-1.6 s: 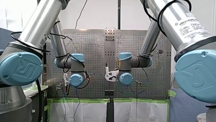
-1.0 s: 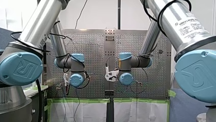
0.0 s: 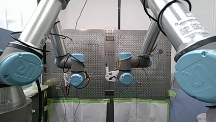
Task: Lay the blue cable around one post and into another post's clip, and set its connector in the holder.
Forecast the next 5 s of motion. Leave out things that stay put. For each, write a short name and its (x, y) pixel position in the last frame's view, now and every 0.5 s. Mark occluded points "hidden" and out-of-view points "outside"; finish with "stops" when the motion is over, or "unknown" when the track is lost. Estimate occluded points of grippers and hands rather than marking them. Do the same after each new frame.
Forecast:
blue cable: (78, 94) (78, 94) (78, 94) (78, 94) (78, 94) (78, 94) (79, 93) (79, 92) (79, 89) (79, 84) (79, 80)
robot's left gripper: (85, 74) (85, 74) (85, 74) (85, 74) (85, 74) (85, 74) (88, 73) (89, 71) (85, 67) (85, 58) (83, 48)
robot's right gripper: (117, 72) (117, 72) (117, 72) (117, 72) (117, 72) (117, 73) (117, 75) (115, 74) (113, 62) (112, 48) (113, 34)

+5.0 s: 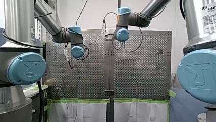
blue cable: (79, 80) (76, 74) (72, 69) (70, 68) (65, 67) (62, 66) (59, 65) (58, 64) (58, 65) (59, 67) (60, 69)
robot's left gripper: (83, 48) (78, 42) (75, 36) (72, 34) (67, 30) (60, 27) (54, 26) (54, 27) (56, 29) (57, 32) (60, 38)
robot's right gripper: (113, 34) (111, 29) (108, 23) (104, 22) (100, 26) (98, 26) (96, 22) (97, 19) (97, 22) (99, 26) (99, 30)

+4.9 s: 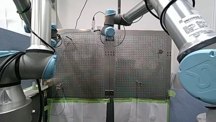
blue cable: (60, 69) (61, 70) (62, 70) (62, 70) (62, 70) (62, 70) (63, 71) (64, 71) (65, 71) (67, 71) (69, 71)
robot's left gripper: (59, 36) (61, 39) (62, 39) (62, 40) (61, 40) (61, 40) (61, 41) (61, 42) stops
robot's right gripper: (99, 30) (101, 32) (103, 34) (104, 38) (101, 39) (100, 39) (101, 40) (104, 44) (105, 50) (109, 55) (114, 59)

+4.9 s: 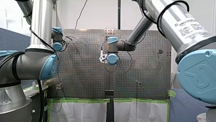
blue cable: (69, 71) (70, 70) (73, 70) (76, 69) (80, 69) (82, 69) (84, 68) (85, 68) (87, 68) (88, 68) (89, 68)
robot's right gripper: (113, 58) (117, 63) (124, 68) (131, 82) (143, 95) (149, 104) (152, 103) (155, 93) (160, 90) (166, 90) (165, 92)

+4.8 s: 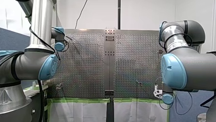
robot's left gripper: (65, 42) (65, 42) (64, 42) (64, 45) (64, 50) (62, 53) (60, 56) (59, 60) (60, 65) (62, 66) (62, 59)
robot's right gripper: (168, 91) (161, 92) (157, 91) (152, 91) (151, 91) (150, 91) (150, 91) (149, 91) stops

